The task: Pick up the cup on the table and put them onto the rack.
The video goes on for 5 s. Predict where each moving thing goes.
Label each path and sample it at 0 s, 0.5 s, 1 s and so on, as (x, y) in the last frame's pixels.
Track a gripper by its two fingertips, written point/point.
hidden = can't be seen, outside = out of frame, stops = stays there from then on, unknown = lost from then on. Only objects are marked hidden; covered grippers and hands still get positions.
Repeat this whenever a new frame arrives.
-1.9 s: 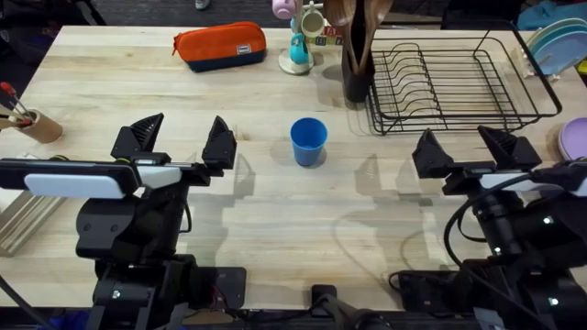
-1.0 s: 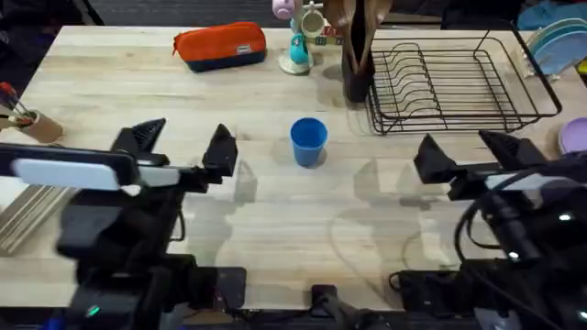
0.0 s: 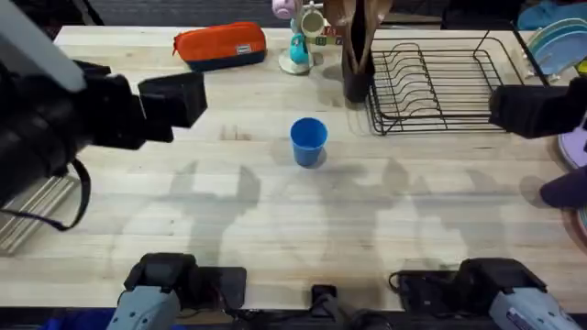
robot's right gripper: (499, 87)/(577, 76) (482, 86)/(549, 73) (507, 107)/outside (552, 118)/outside outside (584, 133)/outside outside outside (562, 147)/outside (537, 153)/outside (564, 165)/(564, 165)

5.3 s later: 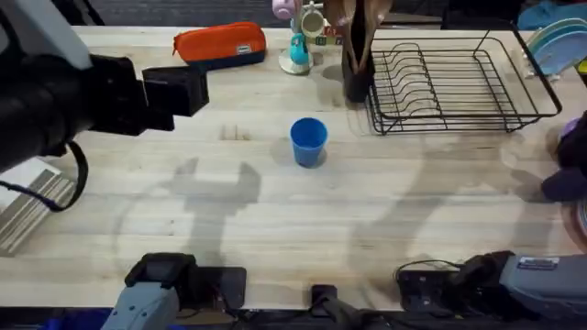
dark purple cup: (571, 182) (582, 145) (576, 72) (489, 64) (417, 62) (404, 85) (396, 97) (396, 99) stops
robot's right gripper: (572, 164)/(572, 164) outside (584, 63)/(585, 63) (487, 15)/(487, 15) (405, 64)/(405, 64) (391, 85)/(391, 85) (384, 93)/(389, 92) (381, 96)/(391, 94) (386, 91)/(398, 88) (388, 79)/(411, 72) (357, 87)/(404, 66)

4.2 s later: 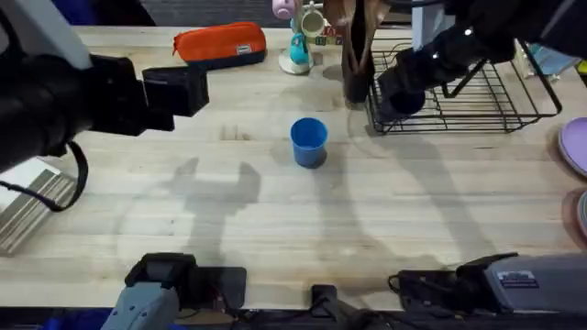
blue plastic cup: (308, 141) (308, 141) (308, 141) (308, 141) (308, 141) (308, 141) (308, 141) (315, 128) (364, 67) (449, 61) (455, 64)
robot's right gripper: (389, 89)/(403, 85) (379, 78)/(410, 68) (342, 104)/(386, 78) (324, 120)/(364, 92) (310, 133)/(345, 108) (302, 130)/(336, 107) (306, 136)/(330, 120) (324, 130)/(324, 130) (381, 48)/(382, 48) (473, 44)/(473, 44) (479, 47)/(479, 47)

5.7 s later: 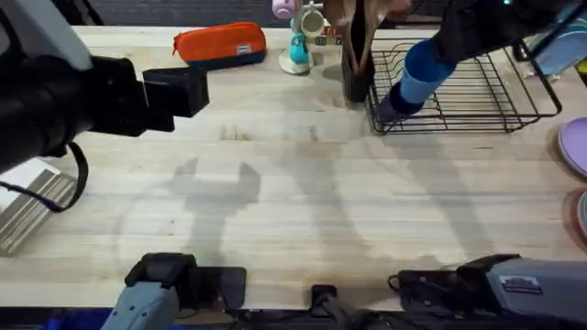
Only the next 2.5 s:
blue plastic cup: (427, 71) (422, 73) (417, 78) (412, 83) (407, 92) (405, 97)
robot's right gripper: (446, 53)/(446, 53) (439, 56)/(440, 55) (433, 58)/(433, 58) (427, 67)/(427, 67) (426, 70)/(430, 69) (421, 79)/(442, 74)

